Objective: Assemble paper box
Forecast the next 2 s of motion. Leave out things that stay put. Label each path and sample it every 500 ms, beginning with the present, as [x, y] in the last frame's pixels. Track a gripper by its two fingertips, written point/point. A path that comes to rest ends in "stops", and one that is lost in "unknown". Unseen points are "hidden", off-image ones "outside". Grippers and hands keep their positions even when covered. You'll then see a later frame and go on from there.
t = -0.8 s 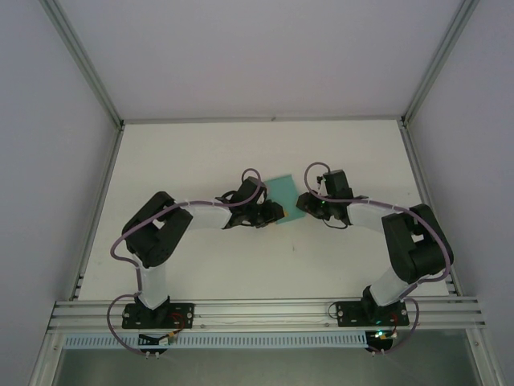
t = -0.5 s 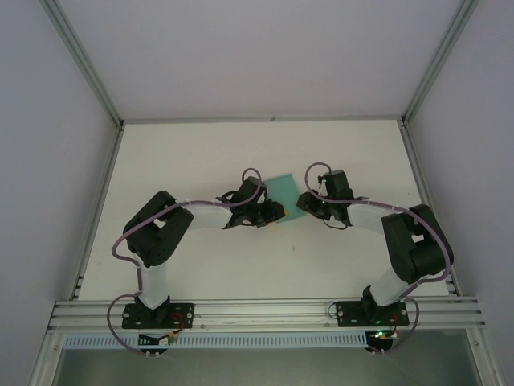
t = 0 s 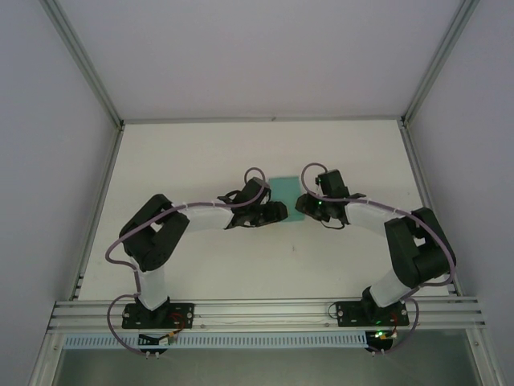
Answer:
robot's left gripper: [272, 213]/[284, 210] [255, 210]/[280, 207] [169, 186]/[199, 177] [149, 210]/[177, 203] [154, 189]/[181, 184]
robot's right gripper: [299, 205]/[306, 208] [297, 204]/[309, 209] [310, 181]/[337, 187] [336, 193]/[363, 195] [343, 179]/[369, 182]

